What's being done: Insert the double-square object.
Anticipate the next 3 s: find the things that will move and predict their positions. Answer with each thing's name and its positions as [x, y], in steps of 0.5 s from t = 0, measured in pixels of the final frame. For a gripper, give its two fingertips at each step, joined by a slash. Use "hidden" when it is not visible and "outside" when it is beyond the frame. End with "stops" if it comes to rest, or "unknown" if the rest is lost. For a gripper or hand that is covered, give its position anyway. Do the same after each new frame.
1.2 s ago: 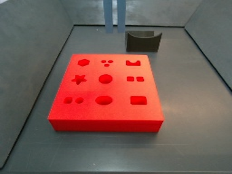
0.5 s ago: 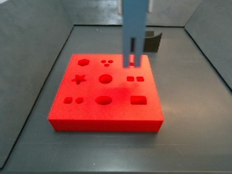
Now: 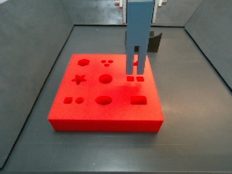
blue double-square peg: [138, 35] [139, 39] [140, 43] [140, 48] [141, 55] [142, 62] [142, 67]
robot gripper: [125, 24]/[153, 23] [126, 28]/[154, 28] [127, 33]/[154, 33] [129, 39]/[154, 39] [130, 47]/[154, 48] [131, 56]/[155, 56] [132, 61]/[155, 61]

